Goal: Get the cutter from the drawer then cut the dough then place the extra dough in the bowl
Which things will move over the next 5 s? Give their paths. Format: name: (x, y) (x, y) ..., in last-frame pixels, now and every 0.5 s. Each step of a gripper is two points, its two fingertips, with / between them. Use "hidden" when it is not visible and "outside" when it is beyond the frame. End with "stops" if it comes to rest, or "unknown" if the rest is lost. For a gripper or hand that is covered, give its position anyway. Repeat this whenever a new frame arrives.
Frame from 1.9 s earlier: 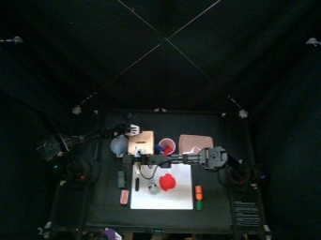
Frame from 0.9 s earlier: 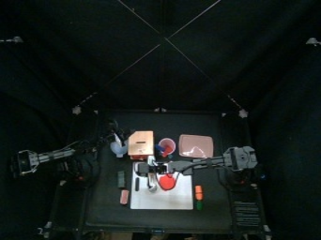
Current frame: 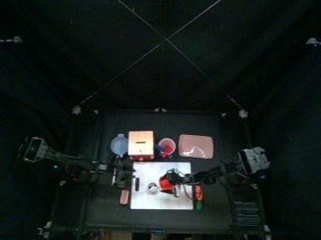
round metal cutter: (153, 188) (153, 188) (153, 188) (153, 188) (153, 188) (155, 187) (160, 185) (164, 183) (166, 181) stops
robot's right gripper: (161, 194)/(159, 182) (156, 193)/(155, 181) (155, 191)/(155, 183) (155, 191)/(154, 184) (155, 191)/(154, 184) (155, 190)/(154, 185) (160, 186)/(160, 182) (167, 180)/(168, 176) (168, 178)/(169, 173) (169, 183)/(169, 174) (171, 186)/(171, 176)

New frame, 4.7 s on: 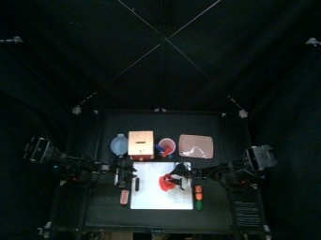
robot's left gripper: (136, 168)/(135, 178) (142, 170)/(140, 180) (158, 172)/(157, 183) (161, 174)/(162, 185) stops
robot's right gripper: (168, 185)/(169, 176) (175, 185)/(175, 176) (174, 183)/(174, 174) (172, 185)/(172, 175) (171, 185)/(171, 175) (170, 185)/(170, 176) (171, 186)/(171, 176) (171, 184)/(171, 179) stops

